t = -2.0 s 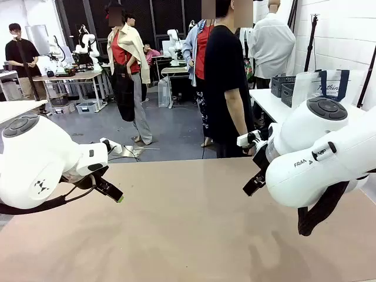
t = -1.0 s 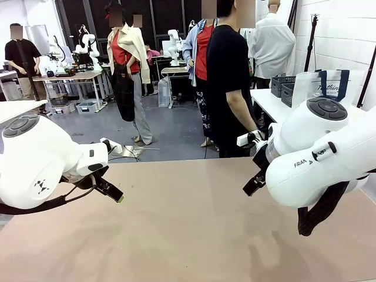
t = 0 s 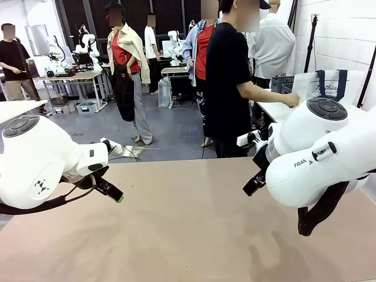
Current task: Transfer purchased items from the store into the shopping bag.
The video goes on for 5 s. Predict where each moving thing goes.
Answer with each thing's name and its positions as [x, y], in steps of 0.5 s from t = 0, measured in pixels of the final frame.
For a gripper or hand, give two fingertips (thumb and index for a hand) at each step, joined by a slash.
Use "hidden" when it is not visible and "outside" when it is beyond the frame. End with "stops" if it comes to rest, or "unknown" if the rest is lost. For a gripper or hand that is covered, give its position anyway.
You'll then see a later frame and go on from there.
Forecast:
translucent white shopping bag with navy handles: [325, 93] [305, 91] [284, 90] [227, 118] [201, 143] [193, 158] [192, 166] [190, 174] stops
hand on the left: [298, 96]/[299, 102] [275, 94]/[276, 100] [253, 92]/[253, 98] [208, 107]/[209, 114] [189, 123]/[191, 132] [183, 133]/[185, 143] [182, 138]/[182, 147] [180, 143]/[180, 152] [186, 141]/[184, 151] [206, 139]/[206, 148] [192, 137]/[193, 147]
hand on the right: outside outside outside [238, 100]/[240, 107] [223, 136]/[226, 148] [219, 149]/[222, 163] [225, 141]/[227, 155] [230, 133]/[232, 147] [247, 145]/[250, 154] outside [231, 142]/[234, 151]
robot's left gripper: [120, 201]/[101, 190] [120, 201]/[101, 190] [120, 201]/[101, 190] [120, 201]/[101, 190] [120, 201]/[101, 190] [120, 201]/[101, 190] [120, 201]/[101, 190] [120, 201]/[101, 190] [124, 198]/[104, 189] [132, 176]/[112, 170] [138, 138]/[121, 134]
robot's right gripper: [267, 178]/[248, 192] [267, 178]/[248, 192] [267, 178]/[248, 192] [267, 178]/[248, 192] [267, 178]/[248, 192] [267, 178]/[248, 192] [267, 178]/[248, 192] [267, 178]/[248, 192] [262, 179]/[243, 192] [257, 161]/[236, 171] [240, 125]/[219, 132]

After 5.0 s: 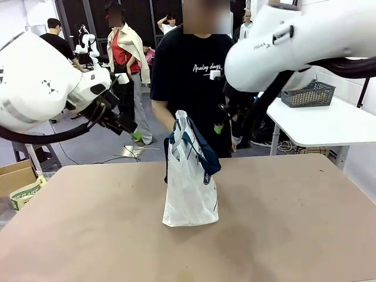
dark gray plastic basket: [307, 94] [307, 94] [307, 94] [307, 94] [307, 94] [307, 94] [307, 91] [306, 85] [308, 98] [288, 123] [276, 147]
brown spiral notebook: [305, 97] [305, 97] [305, 97] [305, 97] [305, 97] [305, 97] [305, 94] [304, 89] [303, 102] [282, 126] [268, 148]
yellow utility knife: hidden hidden hidden hidden hidden hidden hidden hidden hidden [288, 149] [283, 163]
hand on the left: [192, 137]/[193, 147] [220, 152]/[219, 160] [253, 142]/[249, 150] [279, 101]/[276, 110] [295, 96]/[293, 106] [303, 95]/[301, 104] [303, 92]/[300, 102] [298, 88]/[296, 98] [288, 100]/[286, 110] [260, 112]/[259, 126] [241, 124]/[241, 141]
hand on the right: [231, 142]/[234, 151] outside outside [280, 87]/[280, 93] [286, 86]/[287, 91] [283, 89]/[285, 97] [281, 87]/[285, 95] [282, 80]/[285, 86] [281, 87]/[283, 93] [266, 102]/[269, 110] [255, 119]/[262, 127]
robot's left gripper: [138, 138]/[121, 134] [149, 126]/[132, 123] [153, 128]/[132, 129] [166, 113]/[142, 119] [172, 117]/[148, 124] [173, 120]/[149, 127] [175, 128]/[151, 134] [179, 135]/[155, 141] [178, 141]/[158, 146] [173, 144]/[164, 146] [168, 145]/[167, 145]
robot's right gripper: [240, 125]/[219, 132] [228, 112]/[207, 119] [225, 114]/[203, 120] [220, 116]/[195, 121] [213, 115]/[188, 119] [207, 111]/[182, 115] [207, 119]/[182, 123] [210, 128]/[185, 130] [203, 126]/[181, 129] [195, 135]/[186, 136] [194, 139]/[194, 139]

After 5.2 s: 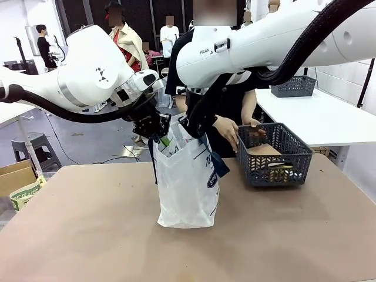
dark gray plastic basket: [274, 155] [286, 170] [294, 179] [298, 183] stops
brown spiral notebook: [266, 156] [275, 169] [280, 177] [283, 180] [273, 163] [260, 142] [241, 127] [217, 125] [209, 129] stops
black stapler: hidden [294, 175] [296, 178] [299, 182] [299, 182] [299, 182] [299, 182] [299, 182] [299, 182] [297, 180] [295, 178]
yellow pen with white end: hidden hidden hidden hidden hidden [296, 195] [296, 195] [295, 193] [293, 190] [294, 188] [291, 175]
red and gray glue stick: hidden hidden hidden hidden hidden [279, 191] [279, 191] [278, 191] [276, 190] [275, 190] [272, 190]
yellow utility knife: [280, 173] [291, 192] [298, 204] [302, 209] stops
hand on the left: [238, 129]/[238, 147] [248, 138]/[247, 157] [254, 144]/[252, 163] [256, 149]/[254, 166] [254, 141]/[253, 155] [250, 129]/[252, 140] [236, 120]/[236, 129] [218, 120]/[217, 128] [208, 124]/[208, 133] stops
hand on the right: [254, 125]/[261, 133] [266, 135]/[274, 143] [273, 139]/[283, 148] [276, 136]/[291, 142] [270, 131]/[283, 133] [263, 128]/[268, 134] [277, 154]/[292, 160] [279, 188]/[301, 193] [287, 190]/[306, 200] [297, 191]/[307, 199] [291, 184]/[299, 189]
robot's left gripper: [167, 145]/[167, 145] [167, 144]/[167, 144] [149, 147]/[149, 147] [146, 155]/[146, 155] [145, 155]/[145, 155] [143, 153]/[142, 153] [150, 162]/[150, 162] stops
robot's right gripper: [196, 142]/[195, 142] [198, 139]/[197, 139] [215, 132]/[215, 132] [217, 131]/[216, 131] [218, 131]/[218, 131] [225, 135]/[224, 135] [231, 142]/[231, 143] stops

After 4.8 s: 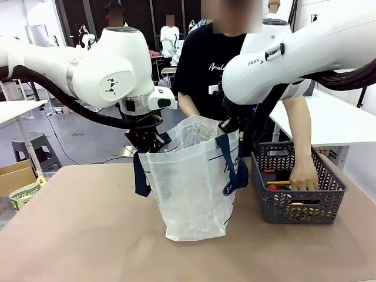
brown spiral notebook: [210, 129] [212, 126] [214, 122] [215, 117] [197, 96] [193, 100] [190, 113] [186, 134] [191, 174] [190, 199] [190, 199]
black stapler: [295, 179] [295, 178] [294, 177] [286, 143] [284, 115] hidden hidden hidden hidden [199, 100] [189, 148]
yellow pen with white end: [290, 183] [292, 164] [293, 169] [286, 137] [291, 109] hidden hidden hidden hidden [203, 93] [186, 141]
hand on the left: [209, 124]/[209, 133] [209, 120]/[210, 129] [208, 116]/[210, 125] [216, 112]/[210, 119] [189, 88]/[181, 96] [189, 80]/[178, 88] [184, 93]/[172, 100] [175, 118]/[163, 126] [177, 125]/[168, 129] [177, 102]/[172, 110] [180, 105]/[175, 115]
hand on the right: [293, 189]/[302, 196] [287, 177]/[296, 179] [290, 177]/[297, 178] [283, 136]/[287, 148] [284, 109]/[284, 123] [272, 109]/[272, 119] outside outside outside [199, 91]/[203, 107] [182, 121]/[195, 137]
robot's left gripper: [150, 162]/[150, 162] [150, 162]/[150, 162] [150, 162]/[150, 162] [151, 160]/[151, 160] [152, 157]/[152, 157] [150, 154]/[150, 154] stops

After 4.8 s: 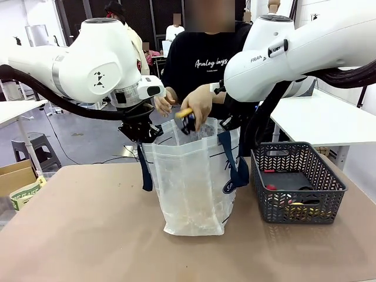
black stapler: [187, 122] [192, 186] [194, 203] [194, 206] stops
yellow pen with white end: [187, 112] [184, 184] [182, 209] [180, 216] stops
red and gray glue stick: [271, 190] [271, 190] [271, 190] [271, 190] [271, 190] [271, 191] hidden hidden [217, 109] [209, 109] [197, 91]
small yellowish tape roll: [283, 201] [283, 201] [283, 201] [283, 201] [283, 201] [278, 185] [264, 146] [241, 129] [224, 118] [215, 118] [204, 100]
black scissors: [304, 196] [304, 196] [304, 196] [304, 196] [302, 194] [297, 191] [290, 186] [281, 180] [275, 175] [274, 170] [269, 137]
pen with red cap: [280, 171] [280, 171] [280, 171] [280, 171] [280, 171] [280, 171] [280, 171] [279, 171] [278, 171] [277, 170] [274, 134]
hand on the left: [175, 102]/[170, 113] [188, 109]/[183, 118] [215, 113]/[212, 122] [258, 150]/[254, 158] [286, 188]/[278, 194] [282, 176]/[274, 183] [266, 143]/[261, 153] [239, 120]/[237, 131] [220, 106]/[219, 117] [212, 106]/[211, 117] [199, 89]/[200, 101]
hand on the right: [183, 109]/[197, 130] [180, 138]/[192, 148] [238, 147]/[249, 156] [285, 168]/[298, 177] [288, 187]/[304, 194] [287, 186]/[303, 191] [286, 186]/[297, 187] [276, 177]/[286, 181] [272, 169]/[280, 176] [275, 163]/[283, 173] [274, 129]/[278, 138]

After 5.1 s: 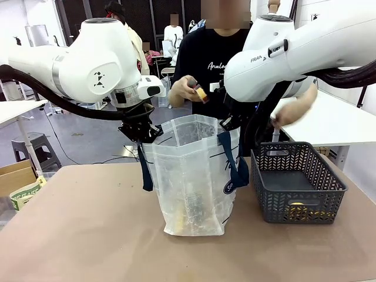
red and gray glue stick: [193, 85] [180, 93] [175, 118] hidden hidden hidden hidden hidden hidden hidden hidden
small yellowish tape roll: [201, 95] [183, 110] [175, 138] [176, 200] hidden hidden hidden hidden hidden hidden hidden
black scissors: [267, 127] [201, 94] [193, 112] [185, 194] [188, 219] stops
pen with red cap: [274, 122] [198, 92] [186, 114] hidden hidden hidden hidden hidden hidden hidden hidden
white marker pen: hidden hidden hidden hidden hidden hidden hidden [270, 193] [272, 186] [211, 121] [176, 116]
yellow utility knife: [302, 209] [302, 209] [302, 209] [302, 209] [302, 209] [302, 209] [302, 209] [294, 206] [294, 189] hidden [193, 103]
hand on the left: [196, 83]/[198, 96] [186, 92]/[176, 106] [180, 116]/[172, 129] [189, 105]/[181, 125] [213, 98]/[214, 106] [265, 147]/[258, 148] [274, 180]/[265, 181] [275, 188]/[266, 188] [274, 180]/[268, 180] [212, 112]/[211, 118] [180, 103]/[176, 111]
hand on the right: [274, 118]/[276, 126] [197, 90]/[199, 105] [189, 115]/[197, 127] [192, 108]/[189, 129] outside [281, 122]/[287, 129] [286, 179]/[297, 188] [287, 195]/[298, 204] [289, 186]/[302, 192] outside [194, 95]/[194, 108]

